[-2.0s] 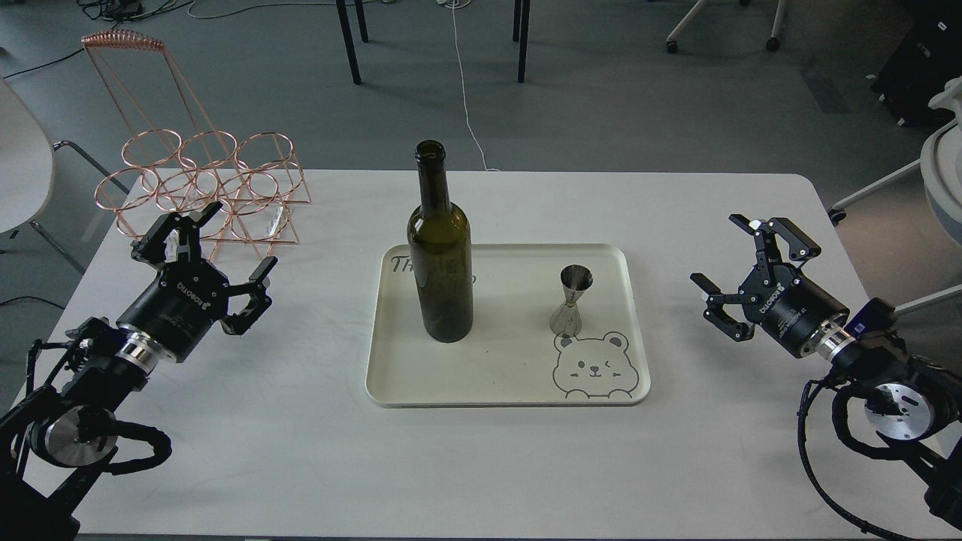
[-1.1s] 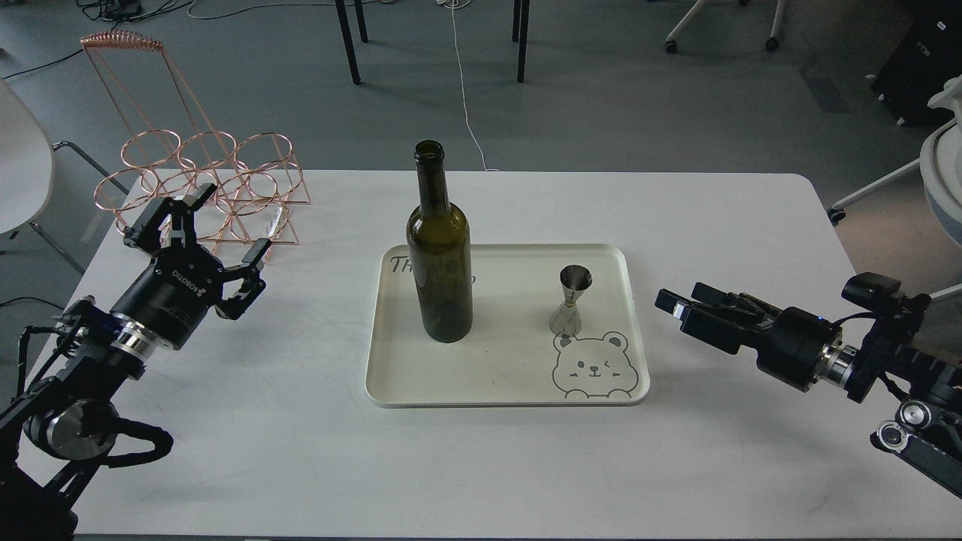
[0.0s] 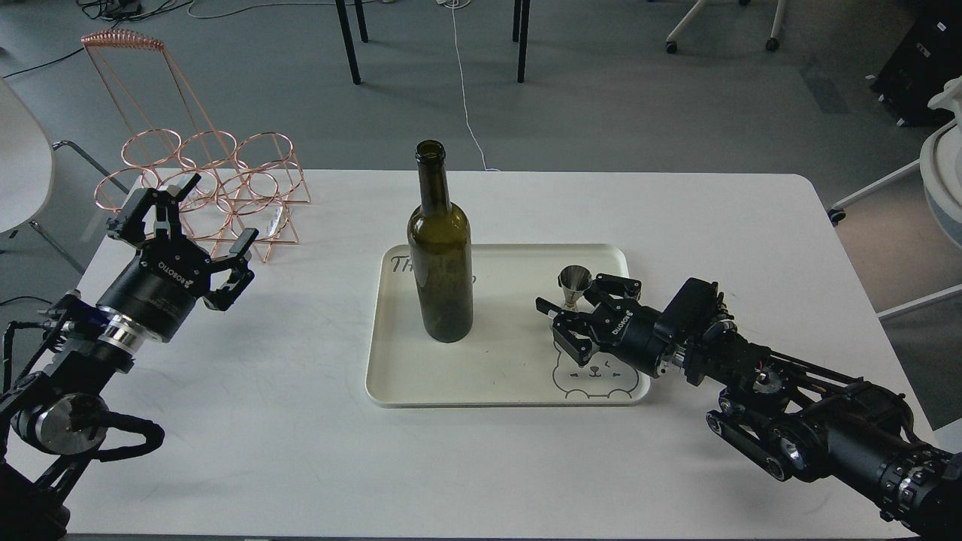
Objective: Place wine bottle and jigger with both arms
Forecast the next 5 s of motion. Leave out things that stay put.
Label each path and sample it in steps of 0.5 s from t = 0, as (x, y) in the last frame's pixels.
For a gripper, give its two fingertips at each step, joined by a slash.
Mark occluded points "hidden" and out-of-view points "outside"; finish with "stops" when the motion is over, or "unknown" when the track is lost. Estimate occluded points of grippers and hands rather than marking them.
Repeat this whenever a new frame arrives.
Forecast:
steel jigger: (570, 301) (649, 281) (728, 261) (751, 283) (753, 291) stops
robot's left gripper: (199, 174)/(255, 225) (199, 173)/(255, 224) (202, 174)/(259, 225) (203, 174)/(259, 225) (205, 175)/(260, 226) (199, 174)/(254, 225) (193, 131)/(248, 186) (341, 209)/(319, 211) (383, 197)/(342, 162) (435, 211)/(396, 164) (475, 194)/(441, 154)
robot's right gripper: (538, 305)/(549, 294) (558, 261)/(569, 251) (711, 247)/(724, 242) (727, 277)/(747, 271) (715, 291)/(760, 275) (791, 333)/(838, 315) (794, 175)/(797, 213) (788, 136)/(743, 192) (782, 146)/(737, 201) stops

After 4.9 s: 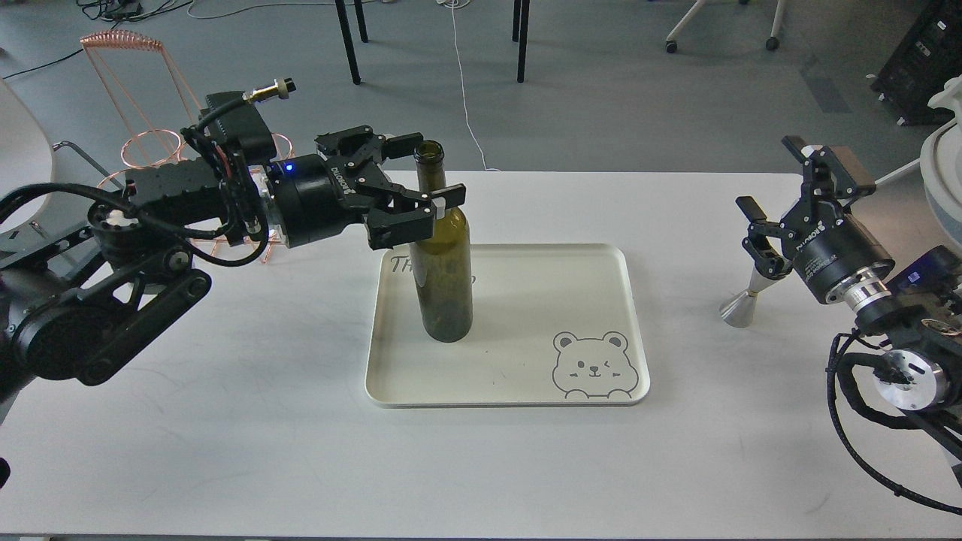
dark green wine bottle: (440, 255) (440, 255) (404, 162) (255, 75) (200, 88) (194, 102) (203, 95) (210, 96) (216, 111) (223, 141) (228, 161)
robot's left gripper: (472, 196)/(435, 151) (476, 179)/(468, 169) (437, 58)/(432, 53) outside outside outside outside outside outside (213, 41)/(200, 36) (219, 65)/(200, 60)

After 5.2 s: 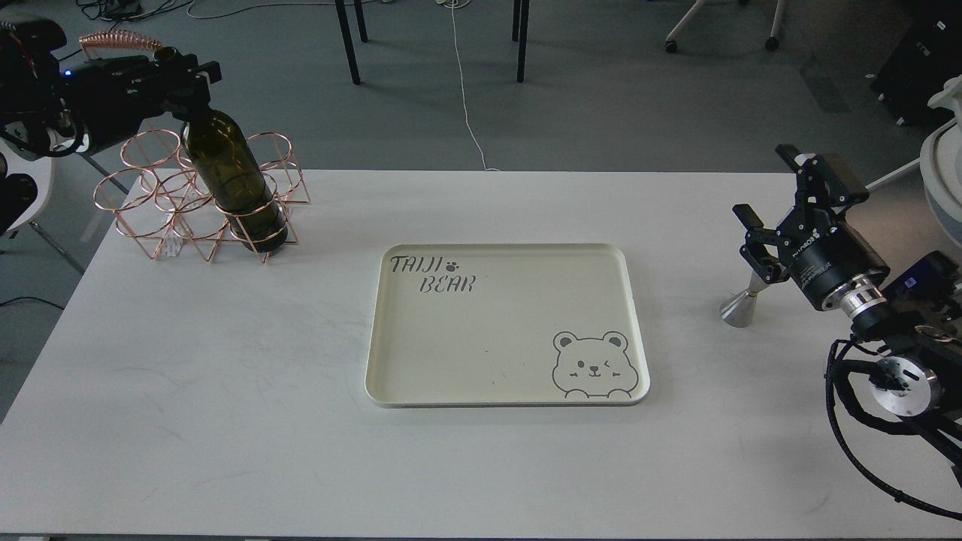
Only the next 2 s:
robot's left gripper: (224, 75)/(197, 67) (236, 88)/(182, 72) (190, 98)/(143, 104) (204, 27)/(229, 97) (189, 111)/(252, 168)
robot's right gripper: (777, 154)/(736, 209) (778, 153)/(736, 207) (781, 149)/(738, 203) (764, 142)/(717, 197) (765, 144)/(715, 197)

